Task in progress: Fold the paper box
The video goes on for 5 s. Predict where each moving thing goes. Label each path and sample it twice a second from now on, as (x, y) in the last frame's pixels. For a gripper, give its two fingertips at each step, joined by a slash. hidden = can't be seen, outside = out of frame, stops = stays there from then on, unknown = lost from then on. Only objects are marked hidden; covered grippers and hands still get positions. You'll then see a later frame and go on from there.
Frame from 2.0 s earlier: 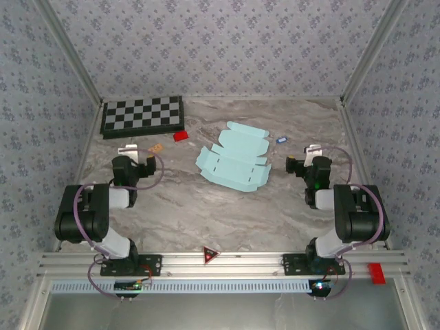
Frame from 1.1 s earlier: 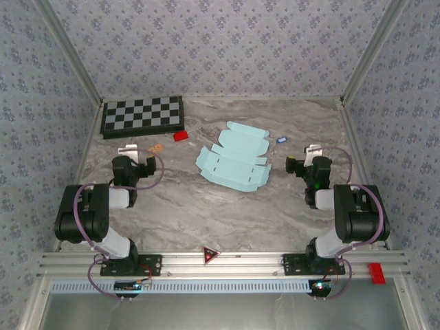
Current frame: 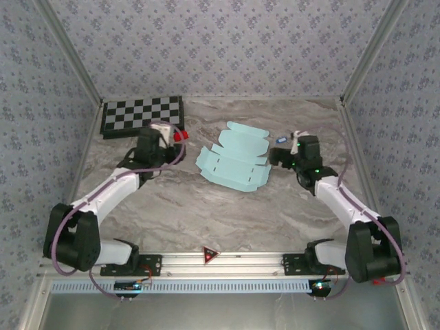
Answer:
light blue paper box: (235, 157) (235, 157) (235, 157) (234, 161) (232, 164) (231, 166) (230, 168) (228, 170) (225, 171) (224, 173) (223, 175)
robot's left gripper: (168, 146)/(181, 147) (211, 155)/(211, 155) (211, 163)/(211, 163) (210, 175)/(210, 175) (221, 188)/(221, 188) (220, 148)/(220, 148) (213, 153)/(213, 153) (200, 171)/(200, 171) (214, 190)/(214, 190) (221, 186)/(221, 186) (207, 142)/(214, 142)
robot's right gripper: (274, 152)/(297, 154) (252, 170)/(255, 170) (252, 178)/(252, 178) (256, 176)/(256, 176) (257, 169)/(257, 169) (248, 174)/(248, 174) (242, 185)/(243, 185) (247, 177)/(247, 177) (241, 161)/(241, 161) (234, 157)/(235, 157) (239, 175)/(239, 175)

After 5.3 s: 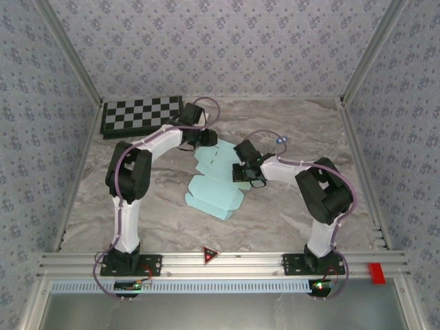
robot's left gripper: (206, 141)/(214, 141) (206, 140)/(215, 140) (208, 139)/(216, 140) (215, 140)/(221, 141) (219, 141)/(225, 142) (203, 139)/(214, 140) (188, 160)/(201, 160) (193, 164)/(205, 163) (198, 164)/(205, 164) (204, 163)/(211, 163) (208, 166)/(215, 166)

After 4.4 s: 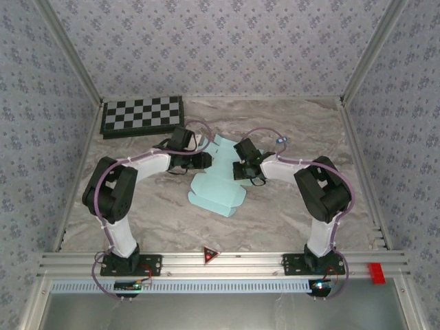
robot's left gripper: (203, 162)/(210, 162) (209, 166)/(216, 166) (203, 158)/(209, 158) (215, 172)/(216, 172) (216, 177)/(216, 177) (215, 179)/(215, 179) (215, 179)/(215, 179) (215, 179)/(215, 179) (216, 179)/(216, 179) (208, 178)/(216, 177) (201, 189)/(205, 188)
robot's right gripper: (240, 172)/(240, 172) (240, 172)/(240, 172) (239, 174)/(240, 174) (240, 177)/(243, 177) (249, 152)/(256, 151) (247, 148)/(256, 146) (244, 149)/(253, 147) (244, 152)/(250, 151) (246, 153)/(247, 152) (246, 151)/(246, 151) (244, 144)/(244, 144)

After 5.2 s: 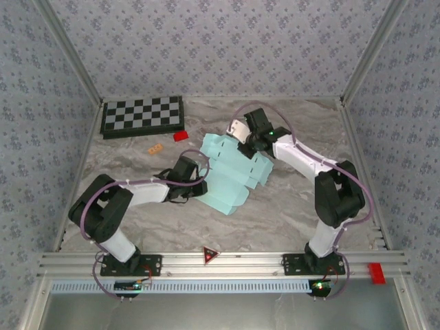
light blue paper box: (232, 173) (234, 175) (234, 175) (234, 177) (233, 179) (233, 181) stops
robot's left gripper: (204, 188)/(205, 188) (212, 189)/(212, 188) (213, 188)/(214, 187) (214, 188)/(216, 187) (196, 175)/(207, 173) (167, 162)/(179, 158) (181, 158)/(192, 155) (190, 160)/(201, 158) (197, 162)/(206, 161) (202, 164)/(210, 164) (206, 165)/(214, 167)
robot's right gripper: (242, 144)/(242, 143) (241, 149)/(241, 149) (239, 153)/(239, 153) (238, 155)/(238, 155) (239, 154)/(239, 154) (237, 157)/(237, 156) stops

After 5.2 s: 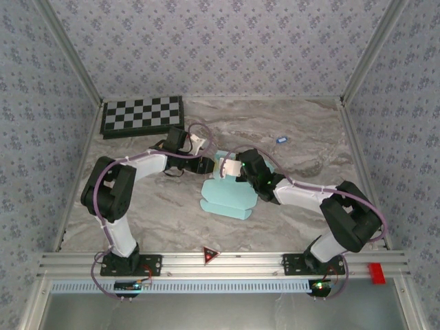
light blue paper box: (235, 184) (235, 182) (234, 181) (233, 181) (232, 181) (231, 181) (230, 182) (229, 182) (228, 179) stops
robot's left gripper: (208, 167)/(215, 168) (211, 165)/(218, 167) (213, 166)/(220, 169) (214, 162)/(220, 165) (214, 161)/(219, 163) (214, 160)/(218, 162) (215, 161)/(216, 161) (212, 163)/(213, 164) (202, 167)/(204, 167) (201, 170)/(202, 170) (201, 171)/(202, 171)
robot's right gripper: (236, 158)/(236, 158) (236, 158)/(236, 158) (235, 158)/(235, 158) (235, 159)/(235, 159) (234, 160)/(234, 160) (234, 160)/(234, 160) (230, 162)/(231, 157) (230, 163)/(236, 148) (238, 150)/(254, 137) (250, 147)/(258, 144) (250, 153)/(252, 152)

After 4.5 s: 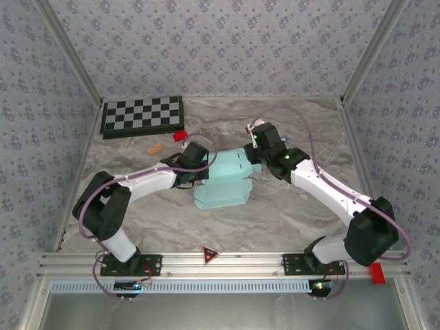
robot's left gripper: (201, 170)/(202, 170) (201, 171)/(202, 171) (202, 171)/(203, 171) (204, 169)/(205, 169) (204, 165)/(205, 165) (203, 163)/(204, 163) stops
robot's right gripper: (249, 147)/(258, 145) (250, 153)/(252, 152) (244, 157)/(245, 157) (239, 155)/(239, 155) (250, 158)/(250, 158) (258, 161)/(258, 161) (258, 164)/(258, 164) (251, 161)/(251, 161) (244, 160)/(244, 160) (248, 152)/(249, 152) (273, 143)/(276, 143)

